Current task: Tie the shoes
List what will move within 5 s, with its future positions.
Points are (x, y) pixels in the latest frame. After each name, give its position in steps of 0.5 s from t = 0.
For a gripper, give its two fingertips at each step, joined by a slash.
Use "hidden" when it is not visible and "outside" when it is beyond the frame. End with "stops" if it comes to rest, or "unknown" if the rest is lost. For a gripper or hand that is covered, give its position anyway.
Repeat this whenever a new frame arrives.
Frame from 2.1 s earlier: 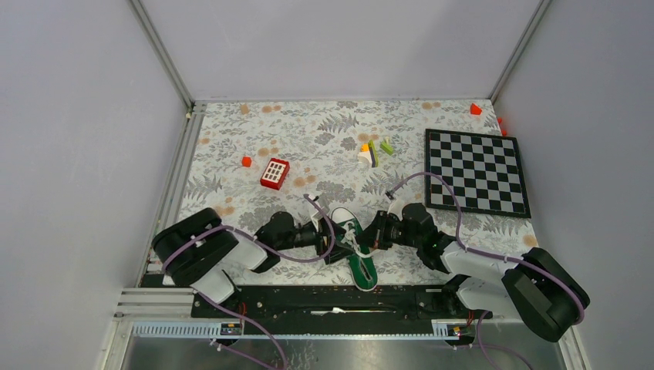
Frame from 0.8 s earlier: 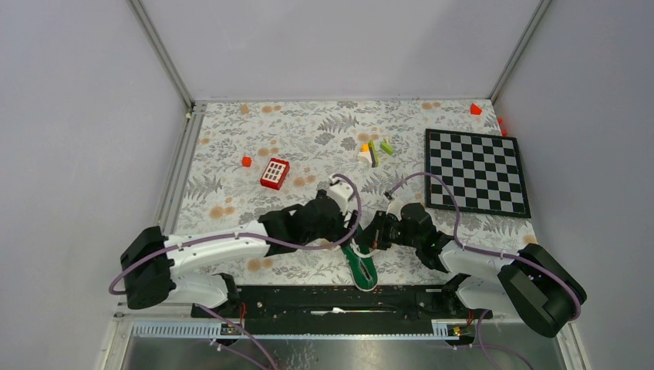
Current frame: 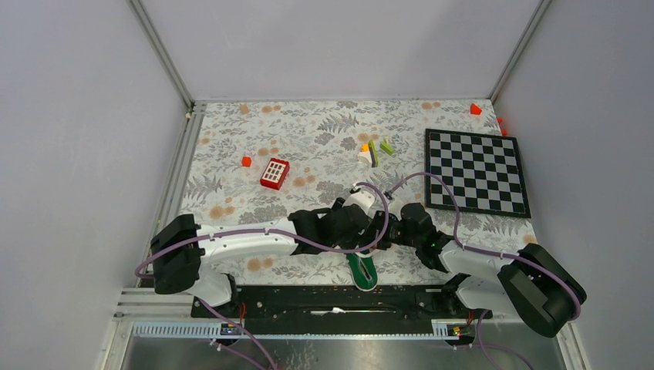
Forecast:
robot's left gripper: (341, 224)/(355, 234) (345, 225)/(355, 233) (345, 228)/(354, 234) (350, 231)/(350, 232) (344, 232)/(345, 232) (336, 235)/(336, 235) (333, 237)/(334, 237) (331, 240)/(331, 241) stops
robot's right gripper: (352, 240)/(352, 240) (352, 240)/(352, 240) (352, 240)/(352, 240) (352, 240)/(352, 240) (356, 237)/(356, 237) (360, 237)/(360, 237) (364, 237)/(364, 237) (368, 234)/(368, 234) (372, 233)/(372, 233) (377, 229)/(377, 229) (377, 230)/(377, 230)

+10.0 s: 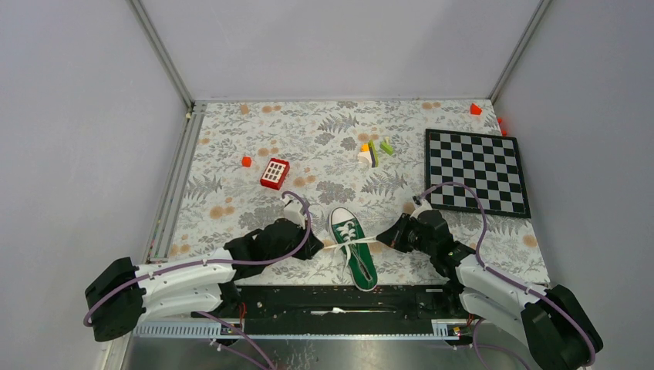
robot's left gripper: (321, 243)/(322, 244) (322, 246)/(322, 246) (326, 247)/(326, 247) (327, 246)/(328, 246) (327, 246)/(328, 246) (328, 247)/(329, 247) (329, 247)/(329, 247) (331, 248)/(331, 248) (330, 250)/(330, 250) (336, 241)/(337, 241) (315, 237)/(333, 242)
robot's right gripper: (378, 237)/(378, 237) (377, 235)/(381, 236) (374, 229)/(382, 231) (345, 251)/(353, 252) (338, 250)/(346, 251) (338, 245)/(346, 248) (341, 244)/(350, 248) (343, 245)/(348, 247) (349, 246)/(349, 246) stops

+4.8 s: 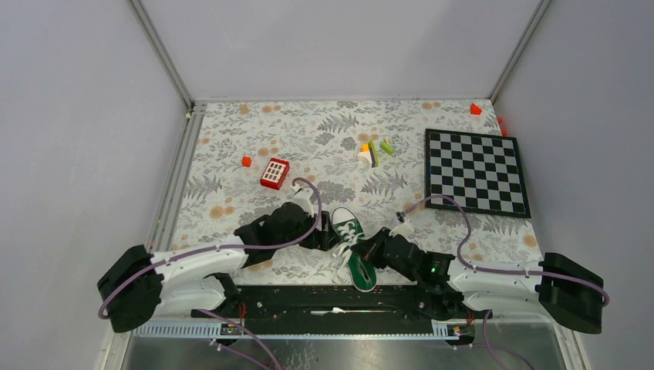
robot's left gripper: (321, 234)/(340, 238) (310, 254)/(325, 258) (322, 258)/(336, 264) (322, 256)/(336, 262) (323, 255)/(337, 261) stops
robot's right gripper: (352, 247)/(352, 247) (353, 249)/(353, 249) (353, 250)/(353, 250) (354, 250)/(354, 250) (351, 255)/(351, 255) (350, 260)/(350, 260) (349, 264)/(349, 264) (347, 269)/(347, 269) (346, 272)/(346, 272) stops

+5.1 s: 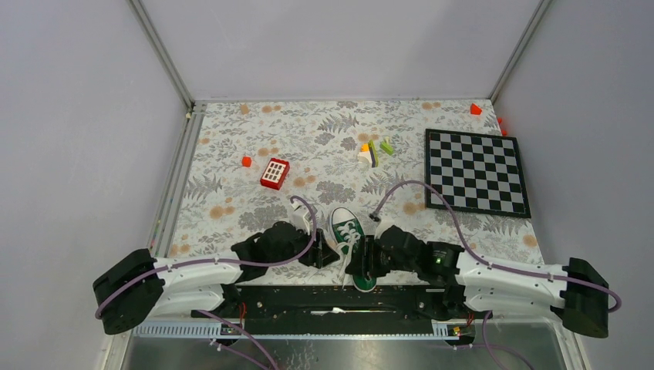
robot's left gripper: (326, 251)/(339, 256) (330, 249)/(338, 252) (334, 249)/(336, 249) (335, 249)/(335, 249) (334, 249)/(334, 249) (329, 254)/(329, 254) (327, 252)/(327, 253) (325, 252)/(325, 252) stops
robot's right gripper: (346, 270)/(354, 269) (354, 233)/(369, 237) (348, 231)/(362, 238) (352, 233)/(356, 235) (355, 232)/(355, 232) (362, 232)/(362, 232) (367, 233)/(367, 233) (370, 234)/(370, 234) (377, 231)/(377, 231) stops

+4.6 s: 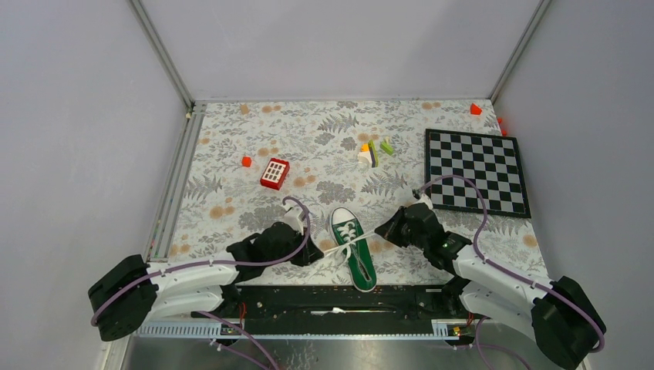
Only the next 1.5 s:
robot's left gripper: (322, 253)/(322, 253) (320, 250)/(322, 250) (297, 213)/(324, 216) (271, 201)/(301, 199)
robot's right gripper: (377, 229)/(377, 229) (376, 227)/(376, 228) (384, 201)/(409, 208) (435, 210)/(466, 220)

